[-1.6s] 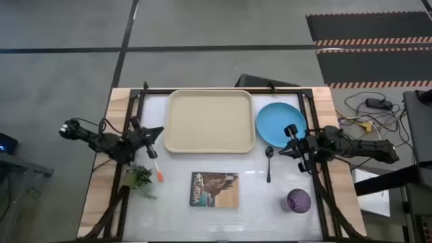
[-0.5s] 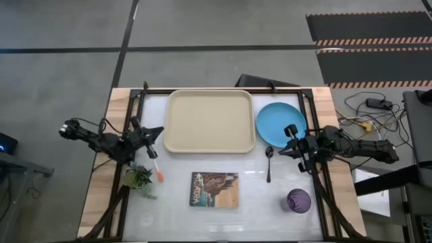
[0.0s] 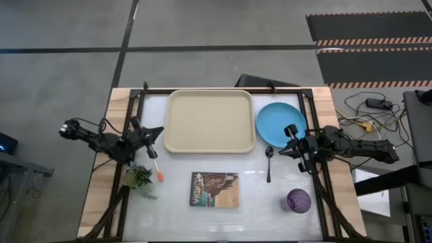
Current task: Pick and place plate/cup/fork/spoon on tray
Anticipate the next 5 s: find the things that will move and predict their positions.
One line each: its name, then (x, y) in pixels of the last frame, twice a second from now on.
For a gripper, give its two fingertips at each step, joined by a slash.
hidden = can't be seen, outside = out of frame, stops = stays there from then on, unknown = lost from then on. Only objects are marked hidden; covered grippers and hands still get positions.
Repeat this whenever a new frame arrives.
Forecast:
robot's left gripper: (165, 130)/(165, 130) (165, 130)/(165, 130) (165, 130)/(165, 130) (165, 129)/(165, 129) (162, 127)/(162, 127) (166, 124)/(166, 124) (182, 133)/(182, 133) (167, 156)/(167, 156) (155, 156)/(155, 156) (154, 155)/(154, 155) (151, 156)/(156, 156)
robot's right gripper: (280, 154)/(280, 154) (280, 154)/(280, 154) (280, 154)/(280, 154) (284, 151)/(284, 151) (288, 140)/(288, 140) (295, 135)/(295, 135) (297, 125)/(297, 125) (296, 125)/(296, 125) stops

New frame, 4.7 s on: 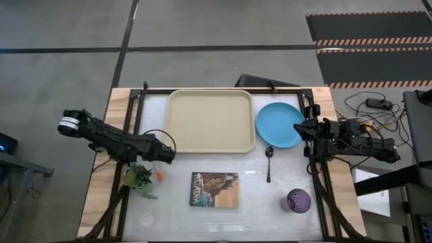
fork with orange handle: (155, 162) (155, 162) (154, 162) (154, 161) (157, 154) (170, 139) (174, 131) (175, 125) (176, 119) stops
robot's left gripper: (153, 155)/(153, 155) (151, 156)/(156, 156) (154, 155)/(155, 155) (152, 153)/(152, 153) (153, 147)/(153, 147) (169, 128)/(169, 128) (187, 111)/(187, 111) (182, 110)/(182, 110) (178, 115)/(178, 115) stops

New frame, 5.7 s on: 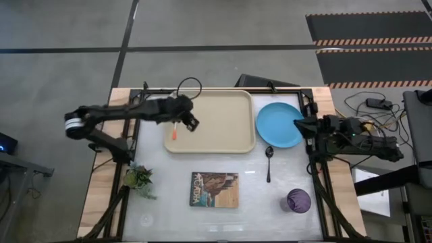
black spoon: (269, 164) (269, 164) (269, 164) (269, 164) (269, 164) (270, 164) (269, 165) (261, 160) (246, 146) (234, 131) (240, 119)
robot's left gripper: (189, 113)/(192, 115) (195, 124)/(196, 129) (186, 123)/(187, 128) (186, 122)/(187, 126) (186, 121)/(187, 126) (186, 121)/(187, 126) (186, 121)/(187, 126) (186, 121)/(187, 126) (186, 121)/(187, 126) (184, 117)/(185, 121) (184, 117)/(186, 122)
robot's right gripper: (292, 122)/(292, 122) (255, 126)/(255, 126) (270, 154)/(270, 154) (270, 158)/(270, 158) (262, 165)/(267, 162) (262, 169)/(266, 168) (262, 169)/(262, 168) (258, 166)/(258, 166) (238, 149)/(238, 149) (229, 130)/(229, 130) (235, 118)/(235, 118)

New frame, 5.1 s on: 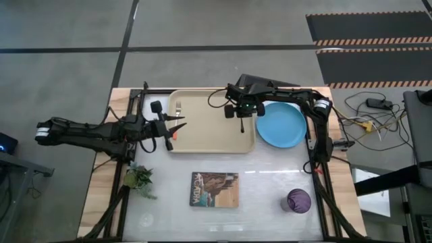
robot's right gripper: (236, 116)/(236, 116) (236, 116)/(236, 116) (236, 119)/(237, 119) (235, 119)/(238, 118) (232, 114)/(236, 113) (220, 108)/(220, 108) (222, 106)/(222, 106) (225, 109)/(225, 109) (229, 107)/(229, 107) (229, 107)/(229, 107) (232, 109)/(232, 109)

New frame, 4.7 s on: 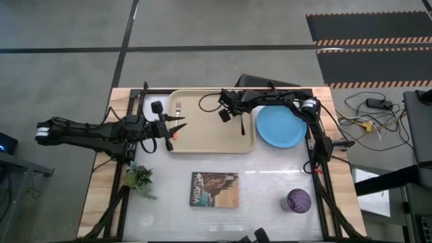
robot's right gripper: (230, 109)/(230, 109) (232, 109)/(232, 109) (229, 107)/(229, 107) (230, 112)/(230, 112) (240, 117)/(240, 117) (252, 126)/(252, 126) (258, 131)/(259, 130) (259, 138)/(263, 132) (259, 142)/(262, 136) (258, 144)/(261, 140) (260, 142)/(260, 142)

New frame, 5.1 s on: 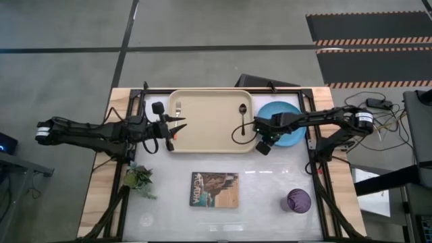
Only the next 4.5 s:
blue plate: (281, 124) (268, 114) (255, 104) (238, 100) (221, 107) (211, 116) (212, 121) (212, 124) (212, 121) (211, 120)
robot's right gripper: (260, 142)/(260, 142) (258, 131)/(258, 131) (249, 120)/(249, 120) (234, 118)/(234, 118) (218, 128)/(218, 128) (209, 137)/(209, 137) (209, 142)/(209, 142) (207, 147)/(207, 146) (206, 143)/(207, 138) (205, 145)/(205, 140)

